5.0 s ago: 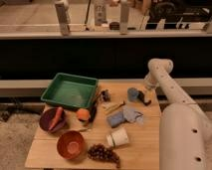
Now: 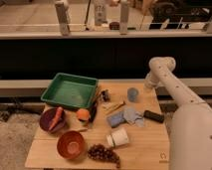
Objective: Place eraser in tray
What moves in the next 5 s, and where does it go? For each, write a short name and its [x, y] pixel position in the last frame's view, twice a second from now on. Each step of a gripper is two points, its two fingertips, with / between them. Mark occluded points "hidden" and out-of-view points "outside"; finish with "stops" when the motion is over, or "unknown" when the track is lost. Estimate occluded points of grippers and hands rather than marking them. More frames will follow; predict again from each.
black eraser: [154, 117] [154, 117] [154, 117] [154, 117] [154, 117] [154, 117] [154, 117] [154, 117] [154, 116] [153, 114] [154, 110]
robot's right gripper: [146, 91]/[146, 90] [149, 93]/[149, 92] [152, 96]/[151, 94] [153, 98]/[152, 95] [155, 101]/[153, 97] [157, 106]/[154, 98] [158, 112]/[152, 95] [159, 115]/[153, 98] [158, 118]/[153, 101] [157, 116]/[154, 107] [158, 114]/[156, 105]

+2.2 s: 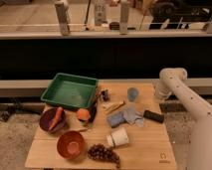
black eraser: [154, 117] [154, 117] [154, 117] [154, 117] [153, 115] [153, 112] [155, 109] [157, 106] [155, 104] [146, 102] [137, 100]
robot's right gripper: [156, 104]/[154, 97] [157, 108]/[153, 97] [158, 113]/[152, 96] [159, 116]/[153, 99] [157, 119]/[152, 104] [157, 115]/[154, 106] [159, 111]/[157, 103] [162, 108]/[159, 100] [157, 107]/[154, 100] [146, 105]/[142, 98] [138, 102]/[134, 94]

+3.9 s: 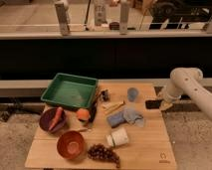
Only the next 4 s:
black eraser: [156, 105] [148, 103] [139, 101] [130, 99] [121, 97] [112, 95] [103, 93] [95, 91] [87, 90]
robot's right gripper: [159, 108]/[156, 100] [148, 105]/[144, 98] [138, 102]/[135, 95] [135, 100]/[131, 92] [122, 93]/[122, 92] [113, 91]/[112, 90] [104, 89]/[103, 88] [95, 88]/[95, 87] [88, 87]/[87, 86]

